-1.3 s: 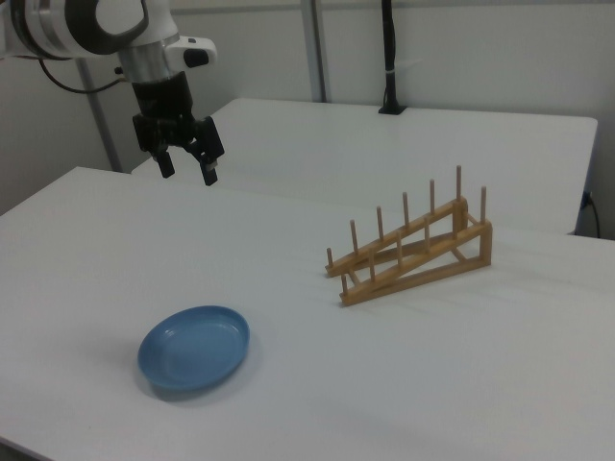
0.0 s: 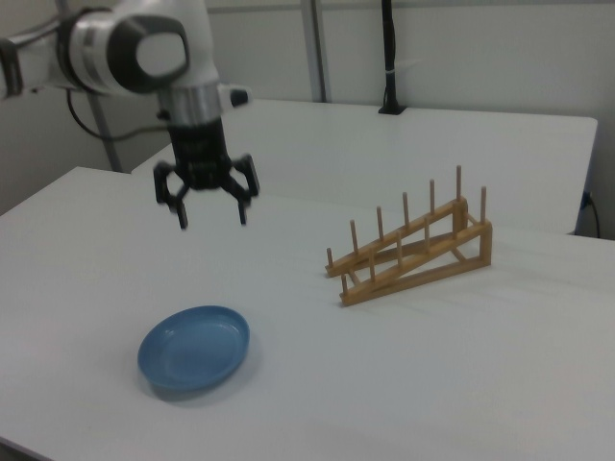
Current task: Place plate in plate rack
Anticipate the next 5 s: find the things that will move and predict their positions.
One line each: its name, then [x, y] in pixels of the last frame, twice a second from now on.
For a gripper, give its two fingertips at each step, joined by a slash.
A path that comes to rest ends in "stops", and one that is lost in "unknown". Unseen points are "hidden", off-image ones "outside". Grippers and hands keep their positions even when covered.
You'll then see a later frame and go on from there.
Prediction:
blue plate: [194, 349] [194, 349] [194, 349] [192, 354] [210, 321] [227, 287] [254, 246] [333, 165] [389, 144] [403, 166] [413, 192]
gripper: [243, 222]/[189, 227] [264, 314]/[223, 320] [265, 349]/[238, 352] [253, 352]/[245, 353] [253, 353]/[241, 354] [267, 319]/[265, 319] [299, 231]/[297, 232] [369, 156]/[368, 156] [421, 138]/[420, 138] [439, 161]/[437, 161] [441, 180]/[439, 181]

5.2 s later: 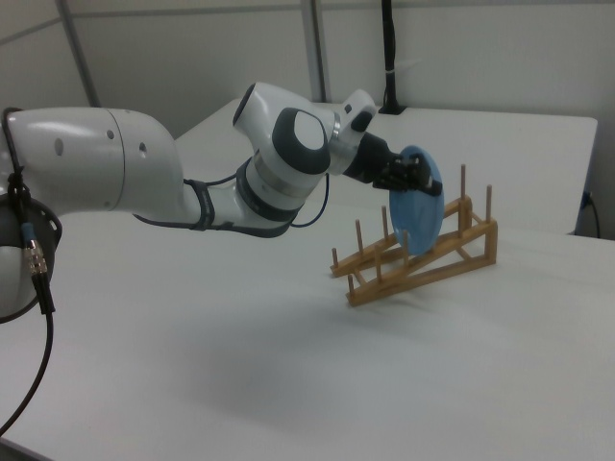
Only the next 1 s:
gripper: [439, 189]/[438, 190] [441, 187]/[423, 192] [402, 162]/[374, 159]

